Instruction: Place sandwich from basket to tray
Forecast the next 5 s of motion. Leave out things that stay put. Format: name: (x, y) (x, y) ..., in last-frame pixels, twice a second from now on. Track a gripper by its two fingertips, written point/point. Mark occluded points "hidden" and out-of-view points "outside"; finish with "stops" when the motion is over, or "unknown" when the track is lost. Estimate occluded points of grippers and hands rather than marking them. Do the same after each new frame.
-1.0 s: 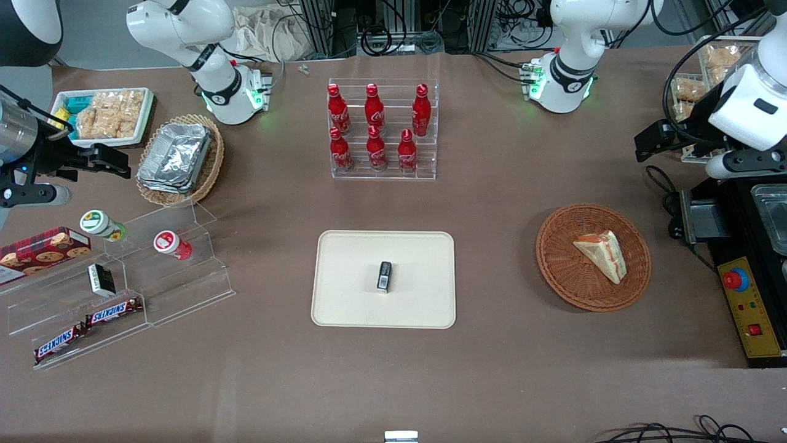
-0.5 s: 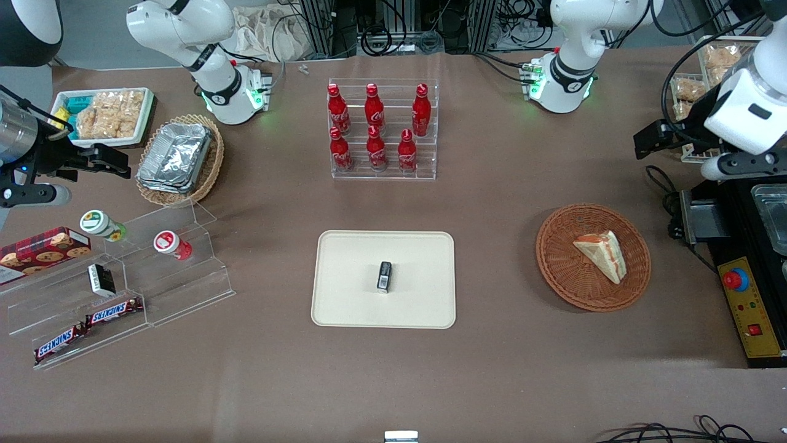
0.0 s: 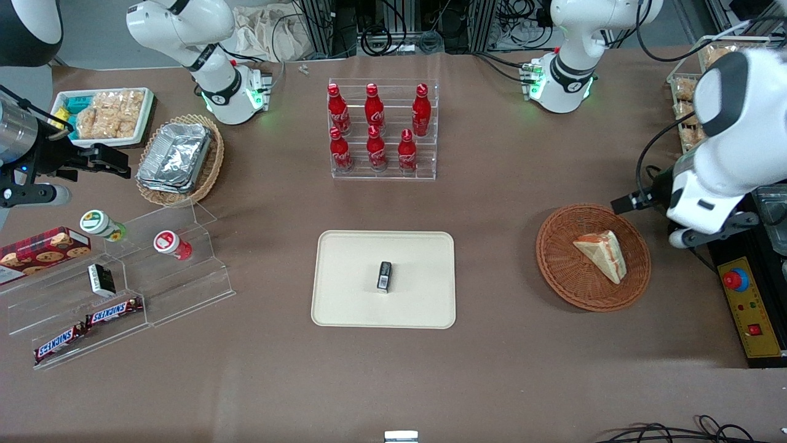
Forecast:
triangular wrapped sandwich: (603, 255) (603, 255) (609, 251) (617, 246) (609, 236) (533, 225) (480, 230) (462, 251) (444, 271) (438, 278) (438, 278)
gripper: (619, 214)/(659, 201) (601, 244)/(631, 226) (594, 258)/(620, 240) (607, 256)/(617, 248) (611, 230)/(618, 228) (533, 216)/(540, 216) (473, 228)/(480, 229) (444, 261)/(451, 261) (439, 271)/(447, 272) (428, 275)/(461, 275) (479, 248)/(519, 244)

